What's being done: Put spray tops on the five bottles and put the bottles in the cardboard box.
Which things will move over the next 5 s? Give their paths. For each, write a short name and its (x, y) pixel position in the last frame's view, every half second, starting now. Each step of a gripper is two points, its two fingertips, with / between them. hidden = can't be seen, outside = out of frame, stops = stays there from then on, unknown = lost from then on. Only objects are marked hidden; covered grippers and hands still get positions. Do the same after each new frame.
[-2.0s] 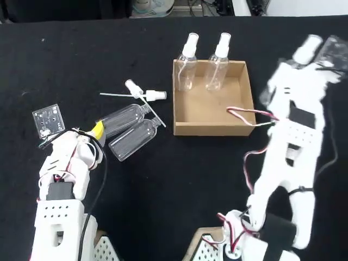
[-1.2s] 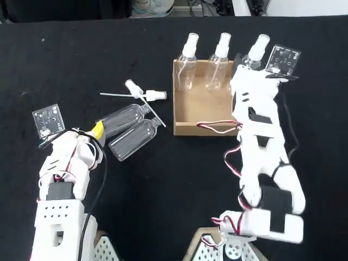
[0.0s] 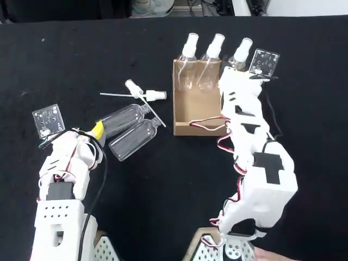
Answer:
right gripper: (225, 57)/(246, 63) (225, 54)/(247, 60) (225, 55)/(248, 61) (226, 56)/(248, 62) (226, 58)/(248, 64) (228, 62)/(250, 68) (229, 64)/(251, 69) (228, 69)/(253, 73) (230, 73)/(256, 76) (218, 91)/(245, 91) (190, 113)/(216, 114)

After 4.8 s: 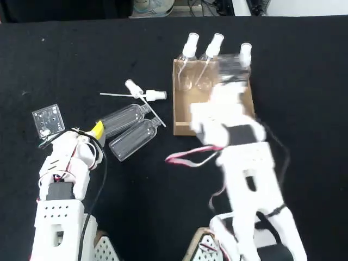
clear plastic bottle: (134, 139) (134, 139) (134, 139) (146, 153) (160, 166) (170, 169) (170, 169) (170, 168) (170, 167) (169, 165) (166, 170)
left gripper: (97, 122)/(101, 121) (84, 122)/(88, 120) (72, 122)/(75, 120) stops
right gripper: (201, 108)/(227, 107) (174, 120)/(198, 124) (148, 131)/(169, 142) (144, 147)/(167, 149) (147, 162)/(172, 152) (153, 165)/(176, 153) (156, 169)/(180, 158) (158, 170)/(181, 160) (158, 170)/(181, 160) (157, 170)/(180, 160) (154, 175)/(173, 159)

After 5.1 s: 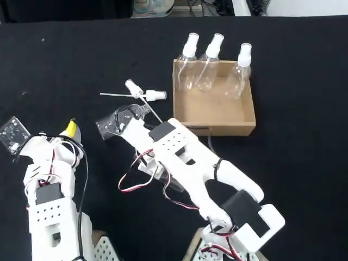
clear plastic bottle: (165, 171) (168, 170) (167, 170) (167, 172) (166, 166) (164, 166) (168, 158) (185, 128) (184, 130) stops
left gripper: (69, 122)/(73, 120) (69, 122)/(73, 120) (69, 122)/(73, 120) (69, 122)/(73, 120) (69, 122)/(73, 120) (69, 122)/(73, 120) (69, 122)/(73, 120) (82, 123)/(86, 121) (84, 108)/(88, 107) (98, 100)/(102, 101) (112, 91)/(116, 95)
right gripper: (154, 176)/(171, 158) (156, 172)/(172, 154) (156, 173)/(173, 156) (155, 174)/(173, 157) (154, 170)/(171, 153) (153, 169)/(170, 152) (154, 159)/(175, 146) (173, 131)/(195, 122) (172, 134)/(194, 125) stops

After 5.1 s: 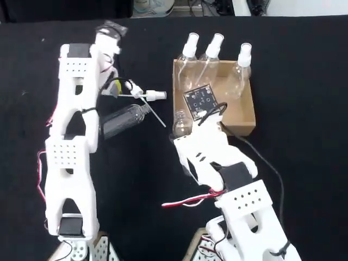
clear plastic bottle: (122, 121) (122, 121) (122, 121) (122, 121) (122, 121) (122, 121) (122, 121) (122, 121) (122, 121) (122, 121) (109, 122)
white spray top with tube: (140, 96) (140, 97) (140, 97) (140, 97) (141, 97) (141, 97) (140, 97) (140, 97) (139, 97) (138, 98) (121, 97)
left gripper: (115, 89)/(119, 94) (112, 93)/(116, 98) (112, 94)/(117, 101) (112, 95)/(120, 104) (112, 97)/(118, 103) (111, 95)/(116, 100) (112, 90)/(117, 93) (113, 84)/(118, 85) (117, 82)/(124, 82) (125, 85)/(137, 87) (113, 83)/(125, 84)

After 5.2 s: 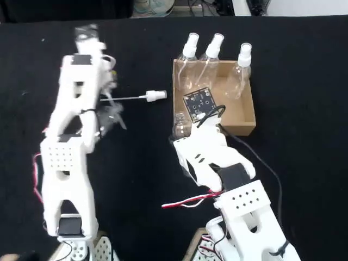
clear plastic bottle: (183, 134) (183, 134) (178, 138) (172, 144) (165, 148) (165, 148) (165, 148) (159, 149) (148, 151) (149, 148) (152, 147)
clear plastic bottle: (100, 123) (85, 120) (84, 120) (84, 121) (84, 121) (84, 121) (84, 121) (84, 121) (84, 121) (84, 121) hidden
white spray top with tube: (110, 97) (86, 70) (62, 72) hidden hidden hidden hidden hidden (61, 113) (117, 79) (130, 72)
left gripper: (102, 80)/(114, 82) (78, 57)/(90, 54) (53, 52)/(65, 48) (29, 95)/(41, 92) (13, 160)/(25, 158) (13, 155)/(24, 153) (10, 150)/(21, 150) (26, 125)/(38, 125) (55, 87)/(69, 87) (109, 59)/(126, 54) (121, 54)/(139, 49)
right gripper: (170, 137)/(193, 128) (170, 137)/(193, 128) (166, 141)/(187, 131) (158, 147)/(179, 134) (151, 152)/(171, 137) (151, 152)/(171, 137) (151, 152)/(171, 137) (145, 153)/(165, 137) (134, 154)/(154, 136) (132, 151)/(152, 133) (133, 148)/(156, 130)

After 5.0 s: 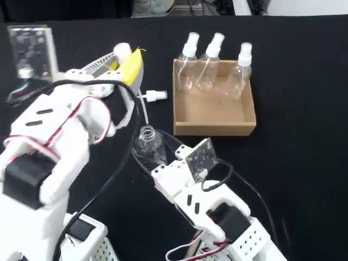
clear plastic bottle: (152, 147) (152, 147) (152, 147) (152, 147) (158, 141) (175, 126) (191, 111) (200, 102) (198, 101) (195, 100) (194, 101)
white spray top with tube: (130, 72) (132, 80) (138, 93) (147, 116) (156, 126) (175, 110) (194, 95) (204, 86) (202, 85) (199, 85) (196, 86)
left gripper: (121, 54)/(139, 49) (123, 62)/(141, 58) (132, 75)/(149, 73) (132, 86)/(154, 85) (115, 88)/(143, 86) (114, 101)/(133, 100) (113, 115)/(122, 114) (112, 123)/(116, 121) (111, 122)/(116, 121) (111, 123)/(115, 121) (111, 125)/(116, 123)
right gripper: (133, 148)/(156, 130) (134, 150)/(156, 130) (134, 150)/(156, 130) (133, 150)/(156, 130) (141, 143)/(163, 124) (158, 123)/(183, 110) (175, 103)/(202, 96) (185, 90)/(213, 87) (184, 89)/(210, 86) (181, 89)/(207, 87) (179, 90)/(206, 88)

